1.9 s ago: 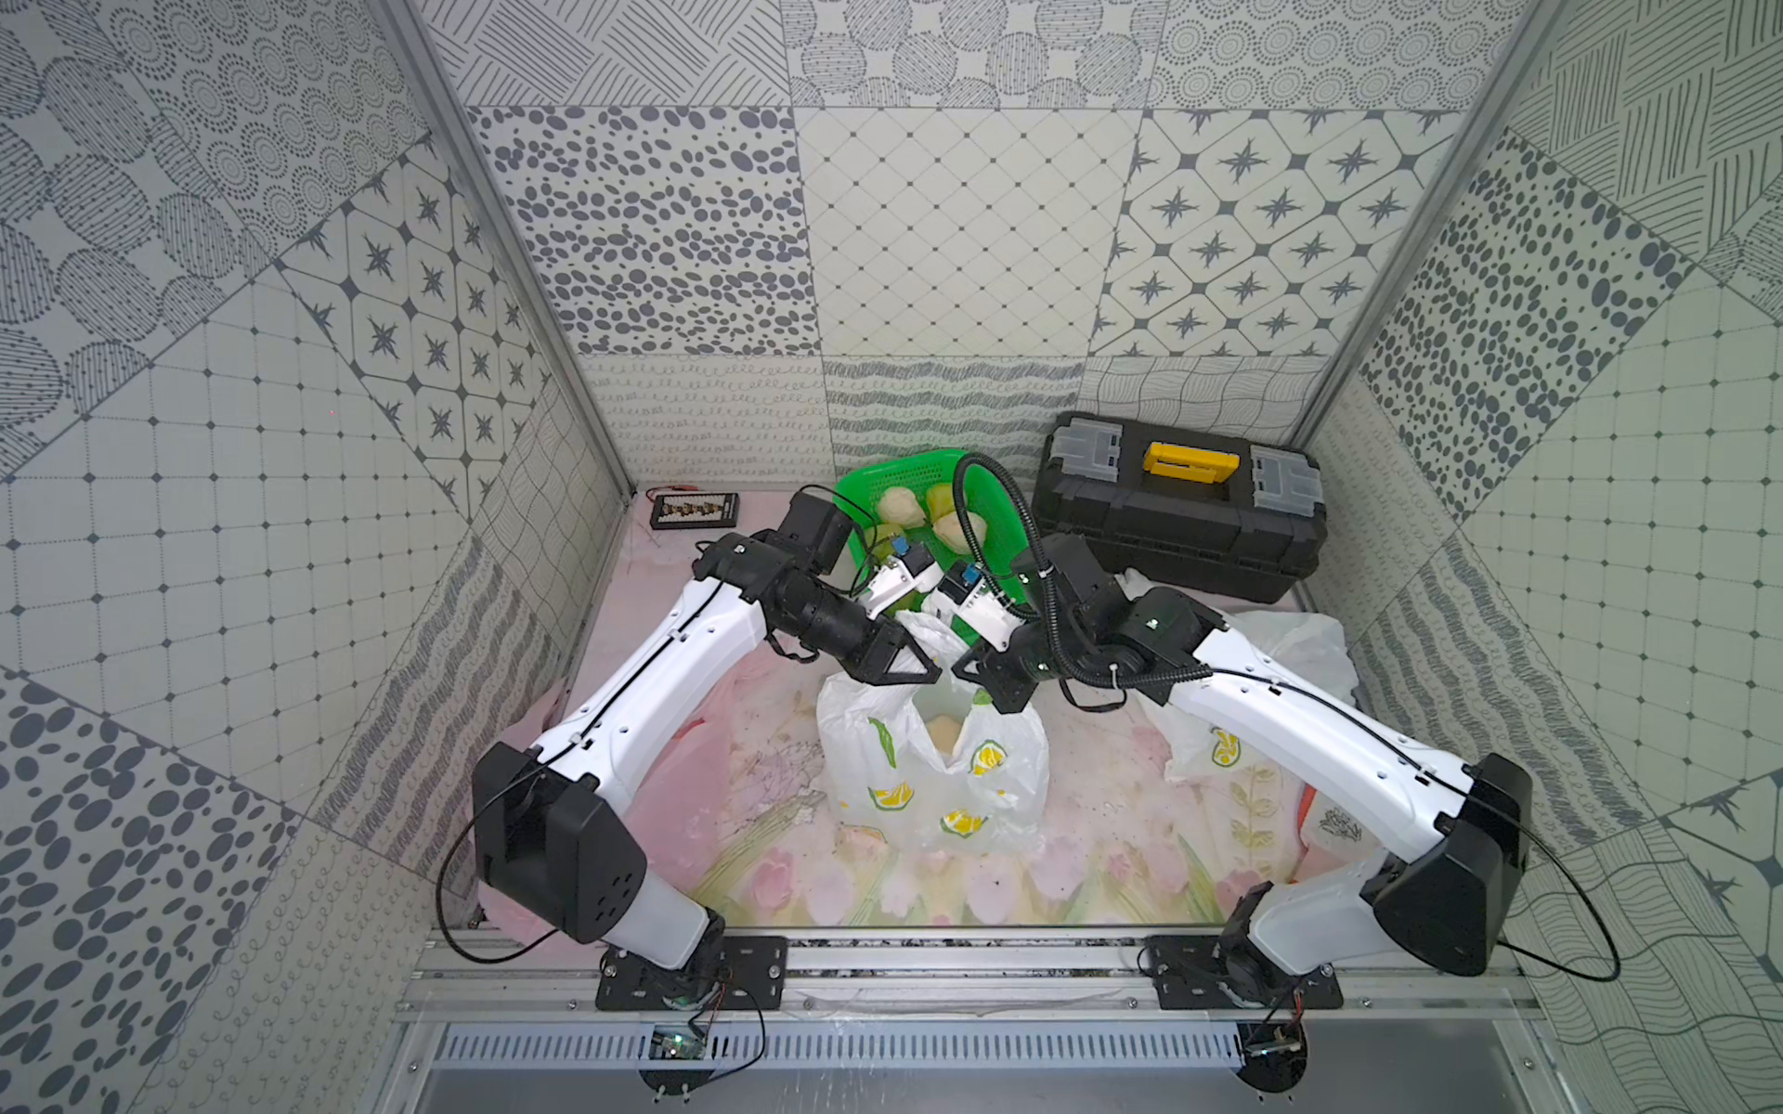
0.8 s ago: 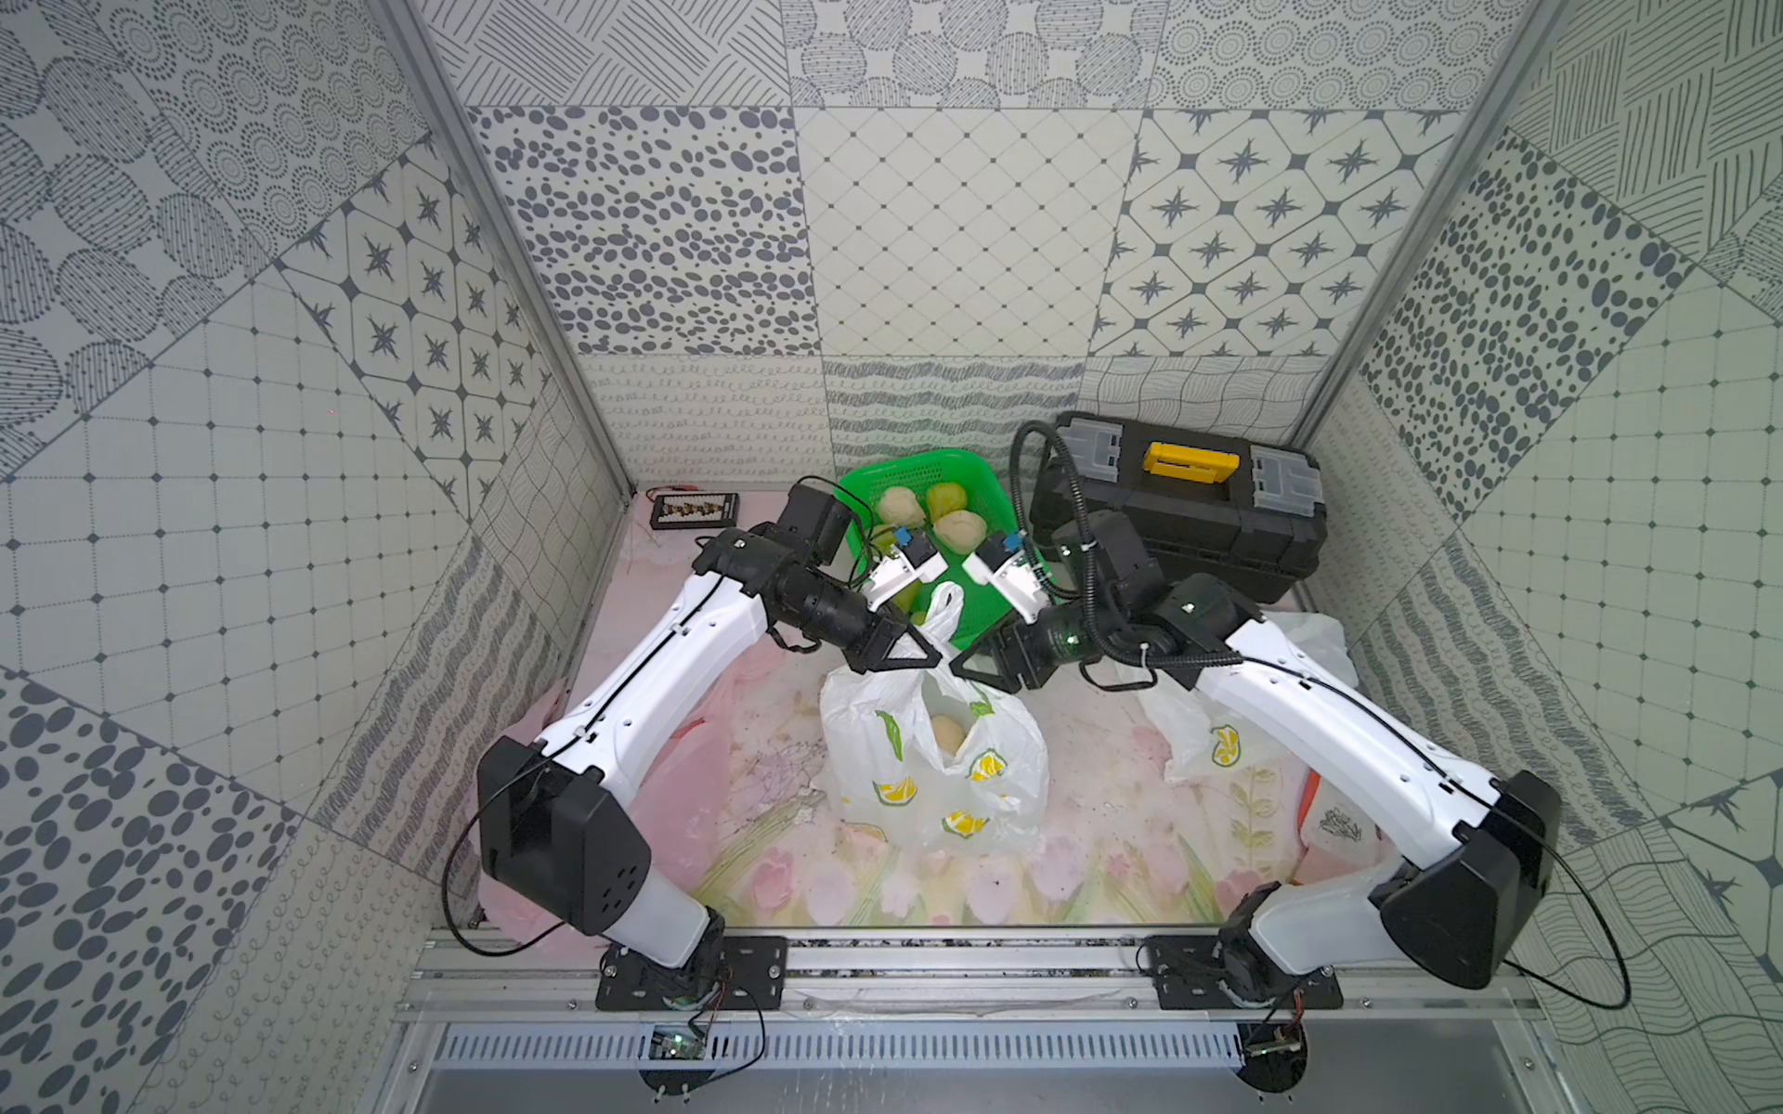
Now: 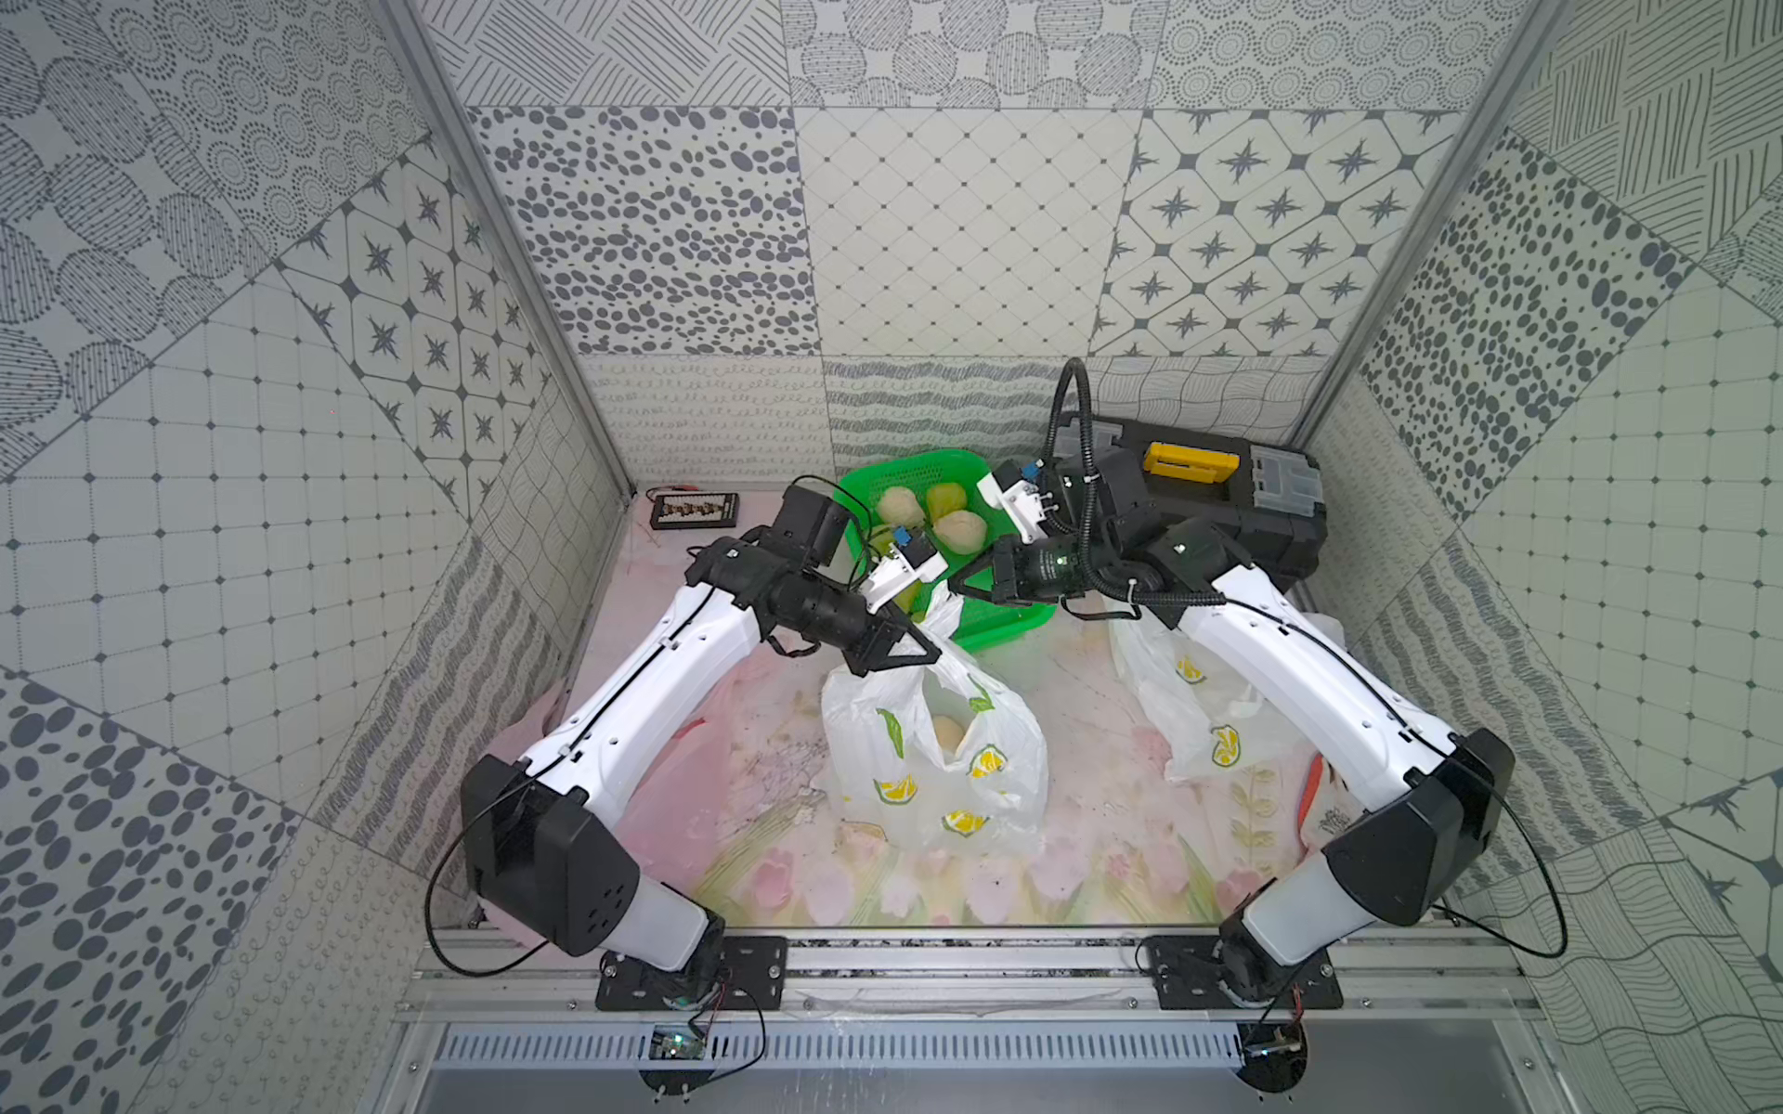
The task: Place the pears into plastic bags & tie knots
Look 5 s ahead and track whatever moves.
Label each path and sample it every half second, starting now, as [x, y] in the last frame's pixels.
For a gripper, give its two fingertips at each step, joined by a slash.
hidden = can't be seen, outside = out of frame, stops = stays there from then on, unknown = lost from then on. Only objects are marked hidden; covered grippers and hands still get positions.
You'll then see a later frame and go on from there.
white plastic bag with lemon print: [933, 741] [933, 743] [933, 745] [933, 746] [932, 746] [931, 746] [932, 746] [929, 740] [919, 723] [910, 709] [905, 705]
robot's left gripper: [936, 657]/[936, 658] [921, 631]/[921, 631] [908, 640]/[918, 646] [912, 647]/[924, 656] [925, 659]/[935, 666] [922, 662]/[922, 662] [927, 657]/[927, 657] [929, 650]/[929, 650] [913, 659]/[925, 670] [908, 643]/[917, 655] [872, 589]/[887, 594]
robot's right gripper: [949, 584]/[950, 585] [928, 634]/[929, 634] [909, 673]/[909, 673] [920, 686]/[920, 685] [921, 690]/[921, 690] [954, 681]/[960, 675] [936, 686]/[962, 655] [920, 668]/[925, 663] [930, 631]/[932, 630] [926, 597]/[927, 596] [922, 603]/[923, 602]

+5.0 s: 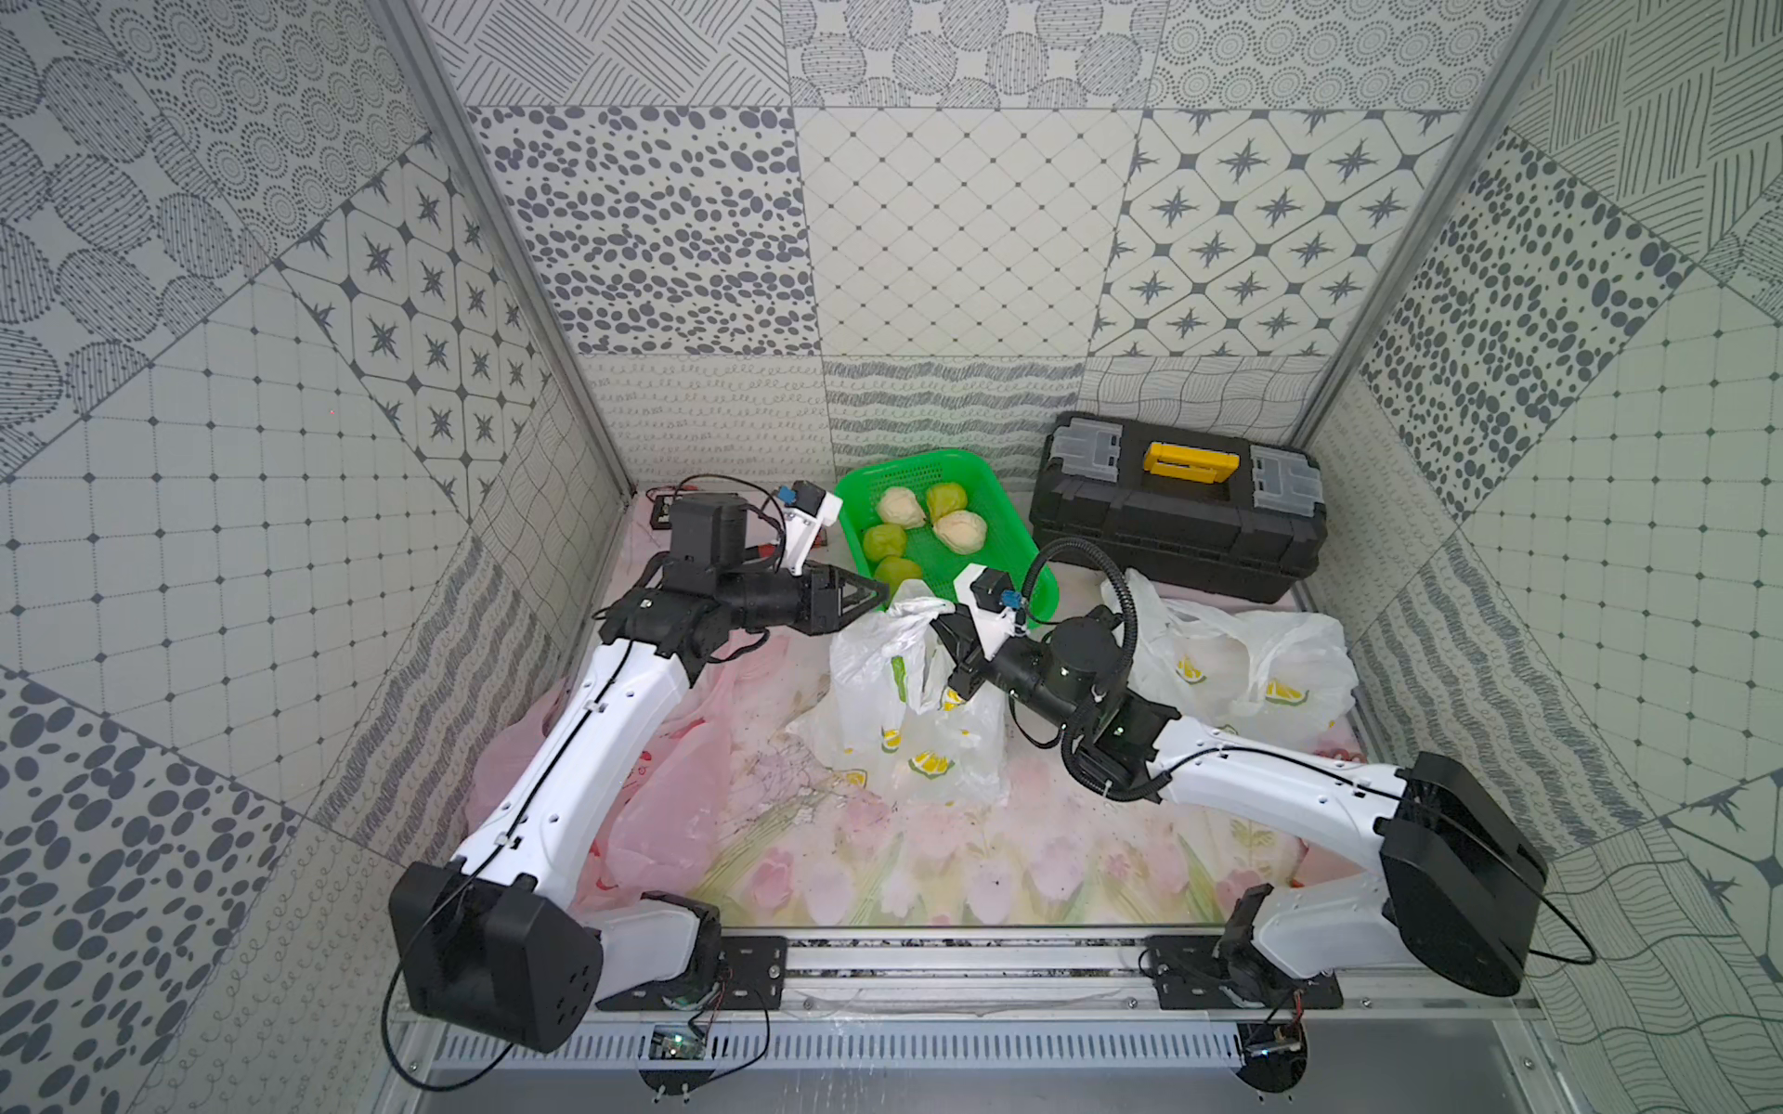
robot's left gripper: [872, 589]/[887, 593] [937, 657]/[948, 663] [931, 663]/[944, 670] [861, 615]/[876, 624] [894, 617]/[907, 628] [900, 619]/[905, 624] [898, 614]/[906, 622] [883, 613]/[883, 614] [857, 612]/[857, 612] [859, 612]/[859, 612] [834, 604]/[834, 604]
robot's right gripper: [922, 603]/[923, 602] [914, 596]/[916, 595] [913, 600]/[914, 598] [914, 601]/[915, 600] [905, 611]/[906, 610] [902, 618]/[902, 617] [900, 619]/[901, 619] [932, 629]/[946, 623] [913, 640]/[935, 647] [882, 640]/[899, 645] [969, 641]/[971, 641]

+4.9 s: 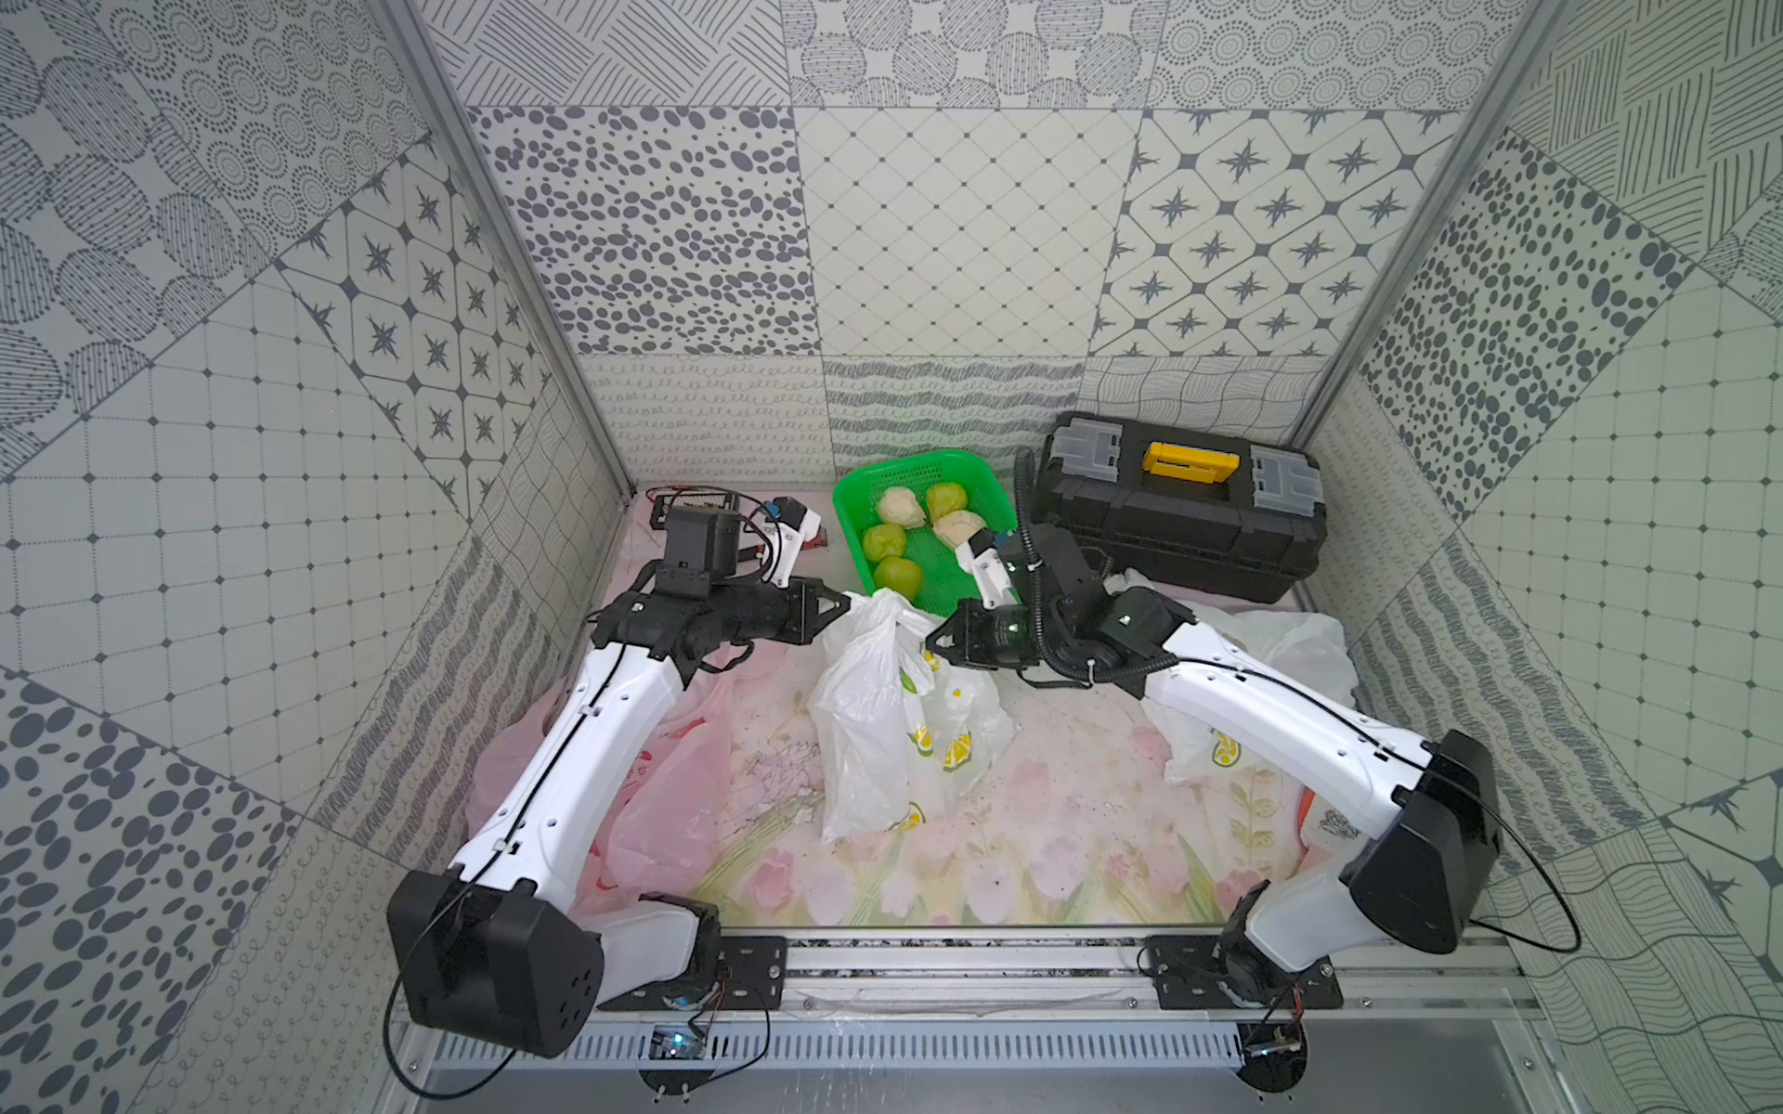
white plastic bag with lemon print: [903, 719] [950, 735] [981, 745] [948, 748] [943, 746] [946, 745] [925, 755] [915, 763] [863, 767] [744, 765] [660, 722]
pink plastic bag with red fruit print: [607, 802] [607, 802] [607, 802] [607, 802] [607, 802] [607, 802] [607, 802] [612, 802] [617, 750] [609, 631] [589, 558]
robot's left gripper: [846, 604]/[846, 604] [788, 661]/[788, 661] [765, 658]/[787, 654] [855, 668]/[892, 667] [874, 656]/[874, 656] [840, 671]/[840, 671] [714, 645]/[771, 635] [680, 748]/[745, 726] [714, 708]/[714, 708] [612, 536]/[612, 536] [605, 519]/[605, 519]
robot's right gripper: [930, 641]/[932, 641] [1074, 691]/[1075, 691] [1095, 708]/[1096, 708] [1051, 701]/[1053, 701] [1060, 694]/[1062, 694] [1061, 694]/[1073, 695] [939, 687]/[992, 665] [905, 721]/[952, 691] [886, 736]/[891, 733] [708, 681]/[709, 680] [650, 673]/[683, 659]

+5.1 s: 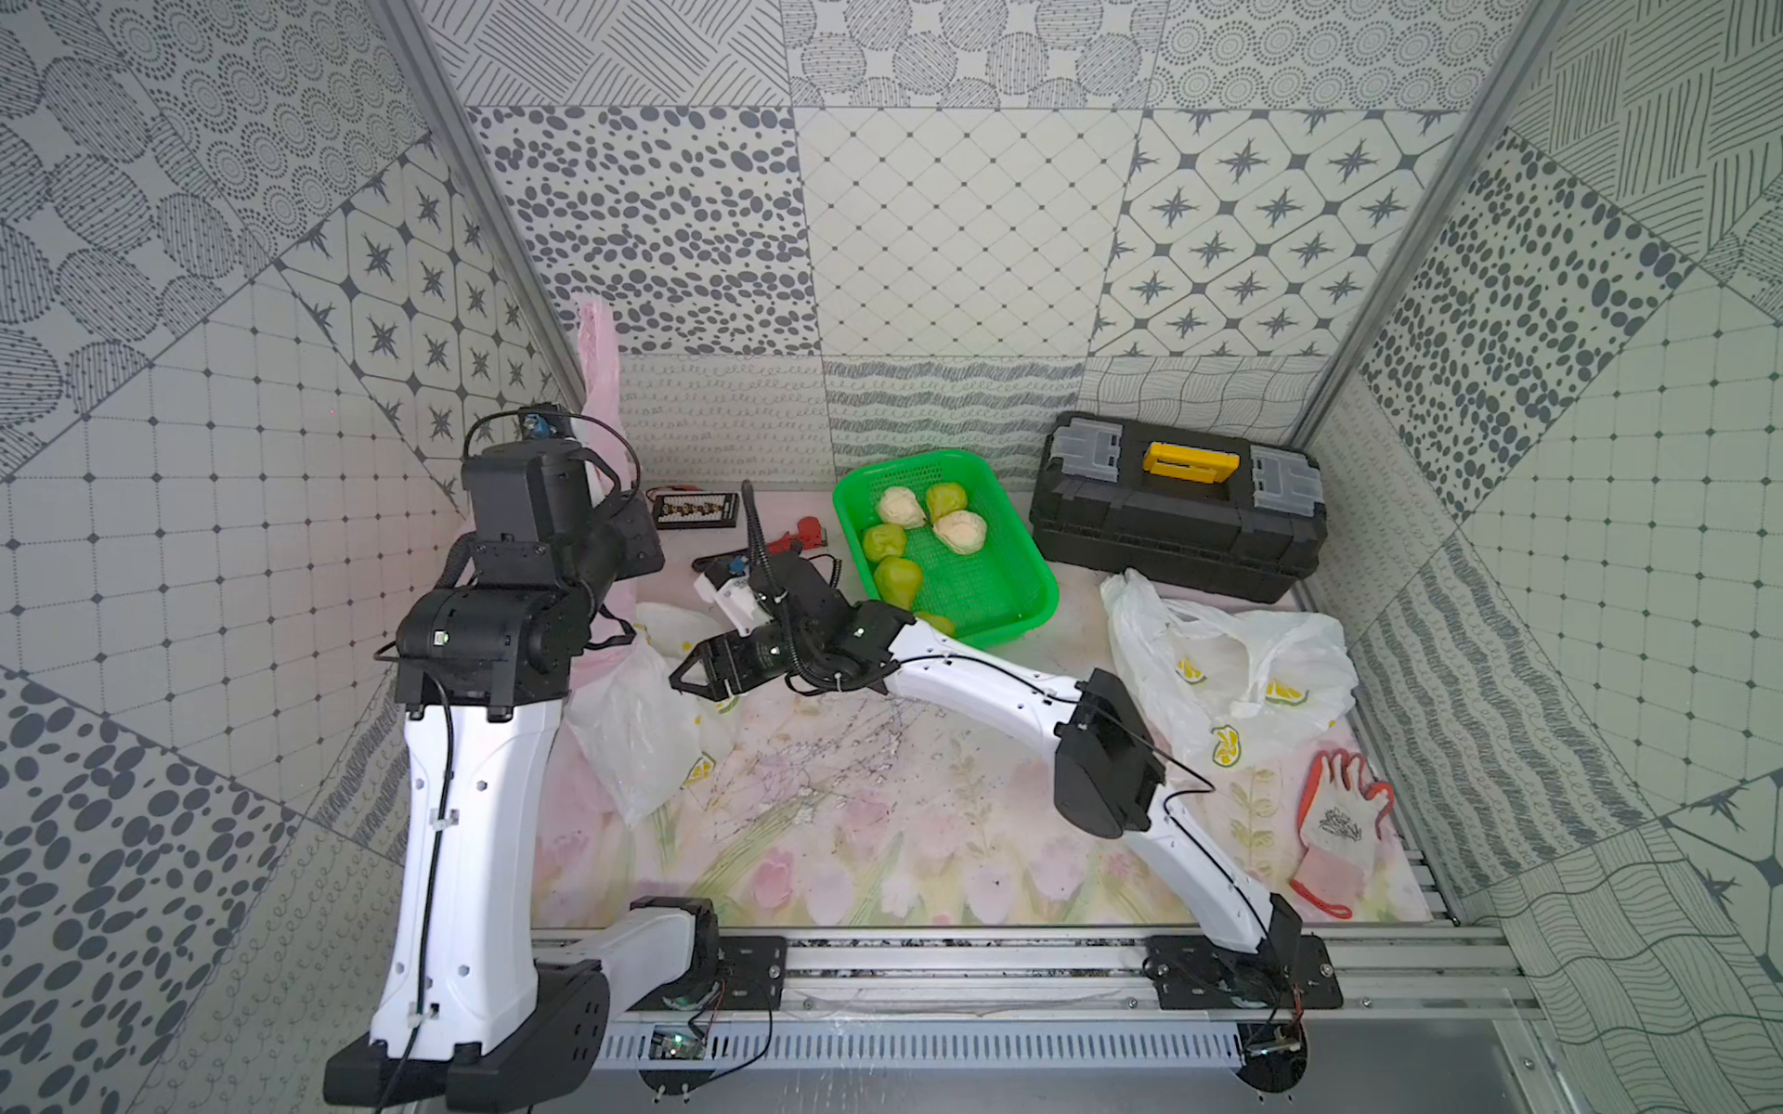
pink plastic bag with red fruit print: [585, 543] [765, 605] [912, 663] [924, 697] [916, 700] [902, 668] [895, 638] [889, 648] [887, 651] [880, 654] [856, 643]
robot's left gripper: [616, 512]/[616, 512] [827, 498]/[827, 498] [948, 657]/[976, 667] [907, 653]/[936, 658] [878, 660]/[915, 662] [805, 628]/[852, 619] [796, 636]/[848, 601] [815, 623]/[860, 579] [834, 606]/[844, 596] [832, 597]/[832, 597] [828, 581]/[828, 581]
robot's right gripper: [673, 675]/[709, 661] [938, 583]/[977, 587] [1034, 618]/[1077, 639] [1065, 648]/[1110, 677] [1007, 650]/[1039, 678] [957, 619]/[958, 619] [917, 616]/[918, 616] [886, 637]/[887, 636] [888, 638]/[894, 633] [984, 613]/[1008, 614] [1079, 609]/[1110, 627]

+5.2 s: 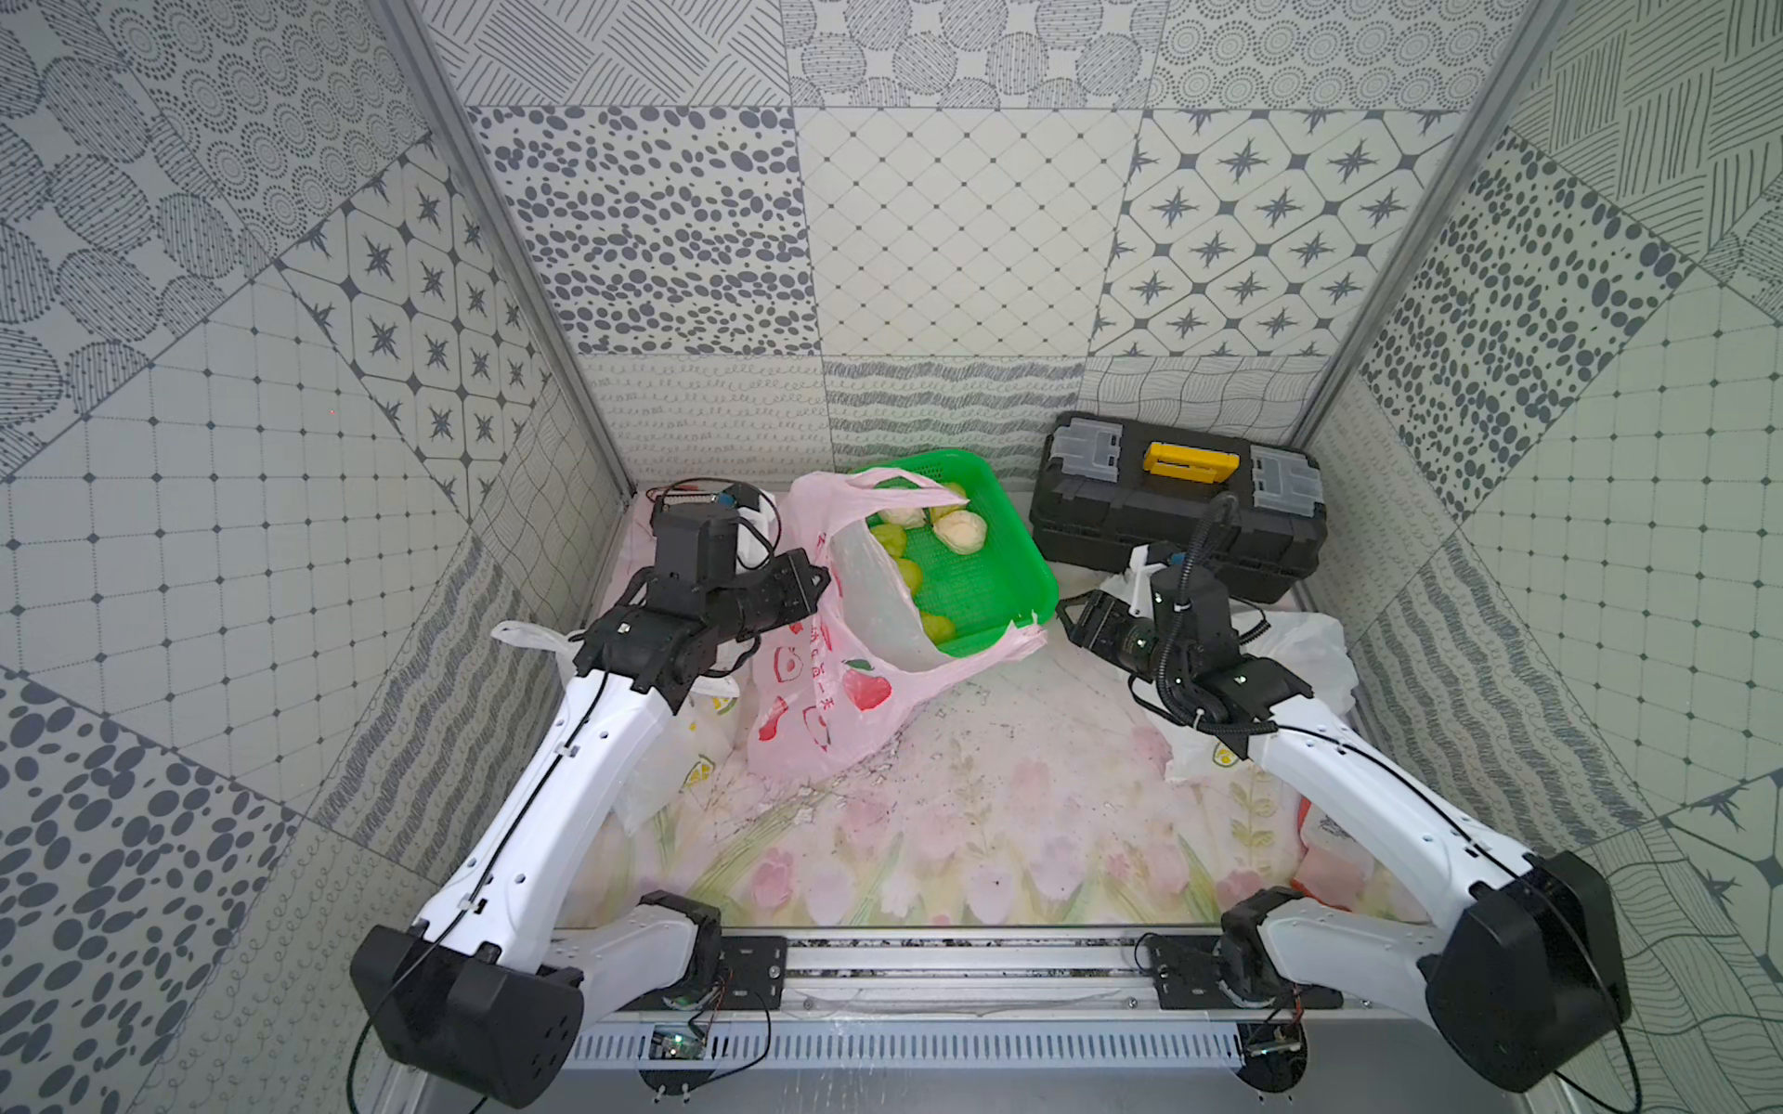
pink plastic bag with red fruit print: [858, 635] [818, 611] [809, 625] [810, 644] [811, 661] [847, 670] [883, 685] [881, 709] [870, 713] [852, 713] [850, 713]
yellow-green pear: [897, 585] [897, 585] [897, 585] [897, 585] [943, 587] [941, 622] [900, 654] hidden hidden hidden hidden
yellow-green pear: [931, 629] [931, 629] [931, 629] [931, 629] [967, 620] [990, 598] hidden hidden hidden [984, 615] [984, 615]
robot's left gripper: [826, 576]/[826, 576] [756, 562]/[756, 562] [760, 576]/[760, 576] [772, 592]/[772, 592] [783, 606]/[783, 606] [827, 614]/[827, 614] [879, 633]/[879, 633] [904, 646]/[904, 646] [898, 644]/[898, 644] [833, 657]/[833, 657] [832, 658]/[832, 658]
robot's right gripper: [1059, 605]/[1092, 623] [971, 575]/[1009, 585] [893, 574]/[939, 577] [883, 567]/[921, 570] [929, 572]/[961, 576] [962, 603]/[988, 606] [914, 661]/[941, 664] [897, 665]/[939, 667] [901, 662]/[951, 664] [1012, 557]/[1056, 565] [984, 588]/[1031, 592]

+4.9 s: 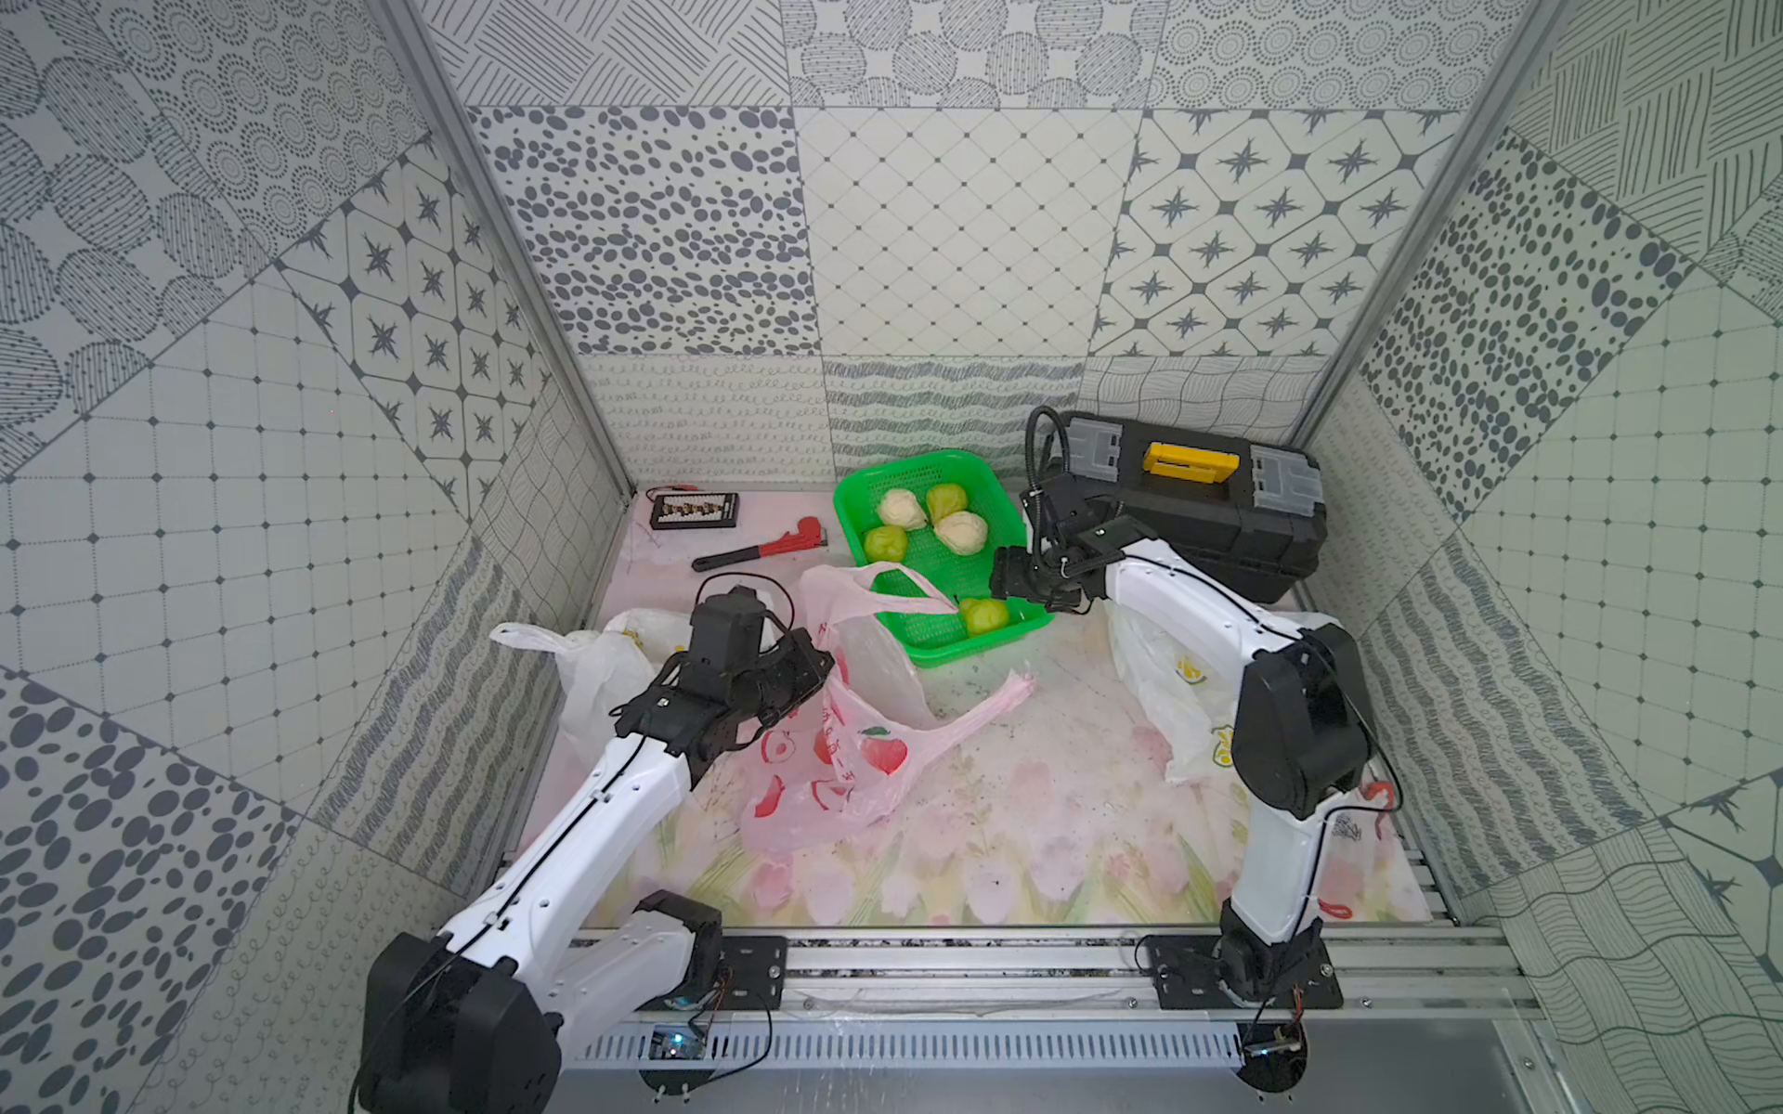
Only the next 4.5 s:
yellow-green pear: [984, 615] [984, 615] [989, 604] [978, 658] hidden hidden hidden hidden hidden [886, 719]
robot's left gripper: [830, 660]/[830, 660] [840, 655]/[840, 654] [846, 651]/[846, 651] [857, 637]/[857, 637] [903, 647]/[903, 647] [907, 661]/[907, 661] [860, 632]/[860, 632] [845, 633]/[845, 633] [843, 644]/[843, 644] [849, 648]/[849, 648]
robot's right gripper: [992, 582]/[1039, 587] [963, 605]/[1007, 605] [971, 588]/[1001, 590] [987, 639]/[1015, 647] [892, 675]/[916, 688] [866, 674]/[910, 693] [938, 639]/[983, 647] [1009, 570]/[1055, 584] [948, 531]/[996, 528] [934, 532]/[980, 524]

